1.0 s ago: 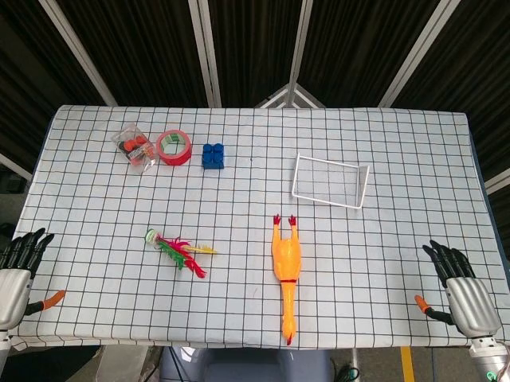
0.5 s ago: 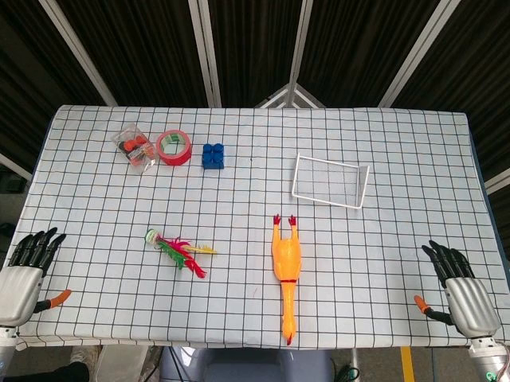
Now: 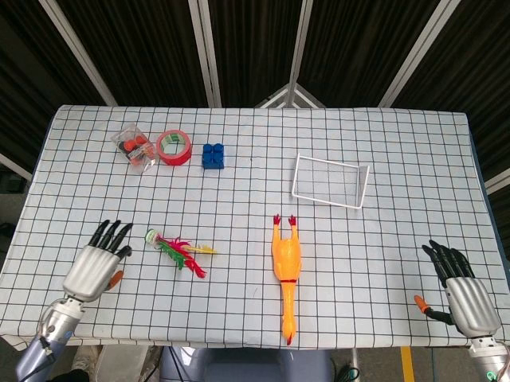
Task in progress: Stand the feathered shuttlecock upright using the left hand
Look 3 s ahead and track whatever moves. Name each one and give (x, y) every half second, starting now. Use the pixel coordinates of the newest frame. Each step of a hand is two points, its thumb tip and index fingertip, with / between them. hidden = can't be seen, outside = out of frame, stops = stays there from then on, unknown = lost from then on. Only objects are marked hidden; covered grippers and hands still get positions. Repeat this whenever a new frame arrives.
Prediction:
colorful feathered shuttlecock: (178, 251) (178, 251) (178, 251) (180, 256) (190, 248) (182, 250) (185, 246)
left robot hand: (122, 272)/(129, 253) (175, 270)/(183, 254) (178, 265)/(186, 255) (177, 261)/(182, 252) (178, 250)/(180, 245) (178, 253)/(181, 240) (178, 263)/(187, 211)

